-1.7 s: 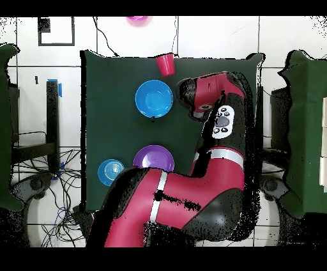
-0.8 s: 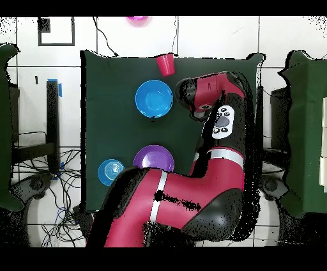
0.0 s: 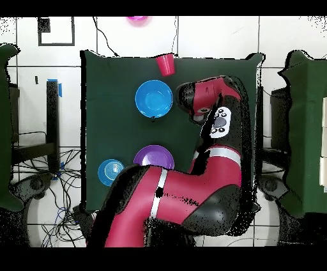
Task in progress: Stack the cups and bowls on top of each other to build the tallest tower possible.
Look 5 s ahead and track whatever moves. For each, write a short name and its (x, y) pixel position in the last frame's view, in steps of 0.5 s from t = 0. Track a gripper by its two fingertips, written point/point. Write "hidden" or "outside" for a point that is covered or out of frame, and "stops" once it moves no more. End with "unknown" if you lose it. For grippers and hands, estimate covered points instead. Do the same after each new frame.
green bowl: hidden hidden hidden hidden hidden hidden (228, 83) (216, 70) (197, 73) (179, 72) (170, 72)
gripper: (213, 122)/(222, 122) (217, 123)/(226, 123) (226, 126)/(234, 125) (232, 127)/(232, 127) (232, 126)/(232, 126) (229, 116)/(229, 116) (218, 83)/(218, 83) (206, 71)/(206, 71) (187, 74)/(187, 74) (168, 74)/(168, 74) (159, 70)/(159, 70)

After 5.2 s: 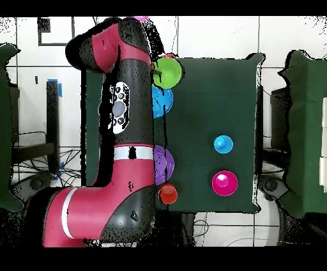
green bowl: (167, 73) (164, 78) (158, 85) (150, 94) (149, 100) (152, 104) (154, 103) (157, 101) (164, 98) (170, 92) (169, 87)
large blue bowl: (154, 99) (154, 99) (154, 99) (154, 99) (153, 98) (153, 98) (155, 99) (156, 100) (160, 101) (167, 90) (167, 88)
gripper: (158, 73)/(158, 73) (155, 78)/(155, 78) (149, 85)/(149, 85) (141, 92)/(141, 92) (142, 98)/(142, 98) (145, 101)/(145, 101) (147, 100)/(147, 100) (149, 98)/(149, 98) (156, 94)/(156, 94) (159, 92)/(163, 94) (159, 91)/(166, 95)

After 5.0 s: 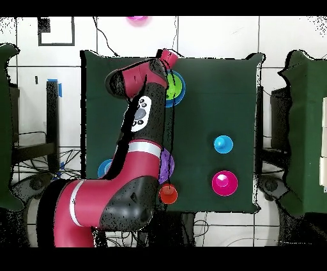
gripper: (158, 91)/(166, 95) (159, 91)/(167, 94) (160, 90)/(168, 94) (159, 84)/(166, 89) (158, 78)/(166, 84) (158, 79)/(166, 84) (166, 82)/(174, 87) (183, 92)/(193, 97) (206, 94)/(217, 97) (213, 87)/(224, 90) (189, 84)/(200, 88)

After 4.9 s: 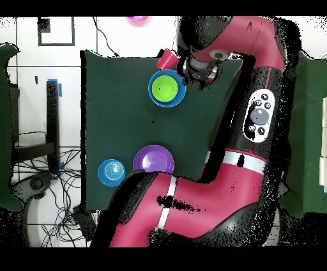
gripper: (187, 83)/(199, 87) (164, 77)/(175, 82) (153, 87)/(164, 92) (150, 106)/(160, 110) (149, 112)/(160, 115) (152, 119)/(162, 122) (150, 131)/(160, 134) (158, 137)/(167, 141) (165, 133)/(172, 139) (169, 129)/(175, 135) (166, 129)/(173, 134)

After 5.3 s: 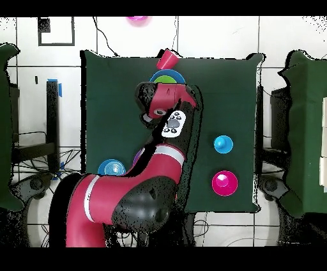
gripper: (165, 133)/(171, 138) (162, 135)/(168, 140) (161, 136)/(166, 142) (159, 137)/(164, 143) (158, 133)/(164, 139) (157, 135)/(162, 141) (154, 140)/(160, 145) (152, 139)/(158, 145) (154, 135)/(159, 140) (155, 136)/(161, 141) (155, 141)/(161, 147)

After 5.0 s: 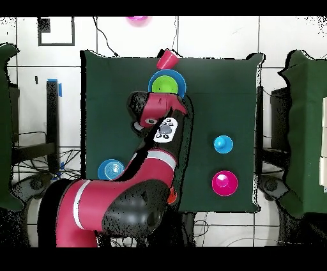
gripper: (155, 141)/(161, 147) (155, 141)/(161, 147) (155, 141)/(160, 147) (154, 141)/(160, 147) (154, 142)/(160, 148) (154, 147)/(160, 153) (154, 149)/(159, 154) (153, 149)/(158, 155) (154, 146)/(159, 150) (158, 148)/(158, 148) (158, 148)/(158, 148)

